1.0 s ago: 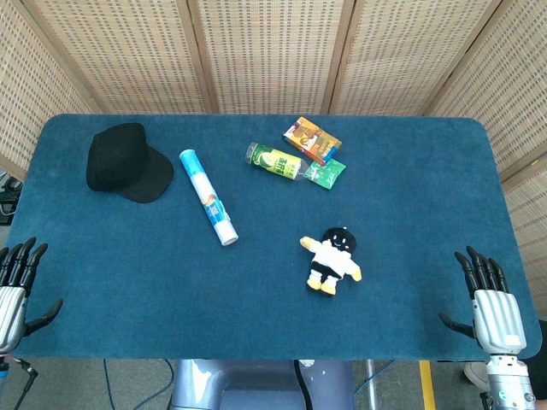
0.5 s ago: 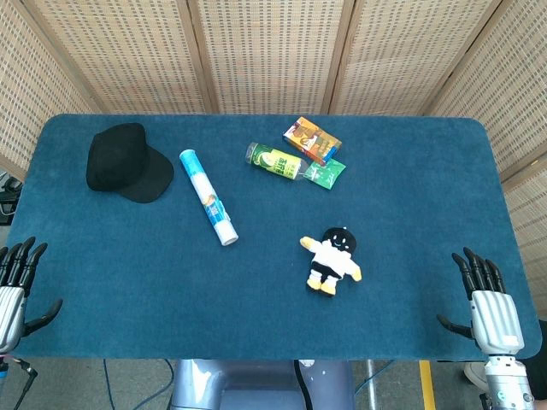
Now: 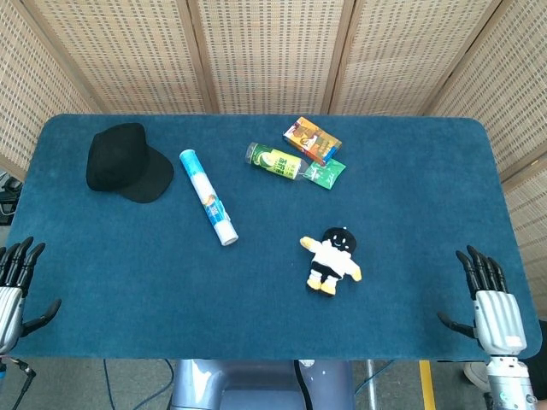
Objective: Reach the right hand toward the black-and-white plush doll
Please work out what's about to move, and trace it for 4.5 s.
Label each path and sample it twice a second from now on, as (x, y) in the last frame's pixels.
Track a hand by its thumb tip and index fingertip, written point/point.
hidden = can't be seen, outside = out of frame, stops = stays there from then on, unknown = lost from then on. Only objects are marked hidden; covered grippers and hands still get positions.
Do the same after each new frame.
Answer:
right robot hand: (438, 313)/(456, 251) (438, 319)/(452, 257) (439, 319)/(453, 256) (423, 316)/(431, 259) (366, 298)/(370, 252) (344, 296)/(350, 254) (353, 285)/(357, 259) (353, 285)/(358, 259) (356, 282)/(360, 264) (352, 279)/(358, 262)

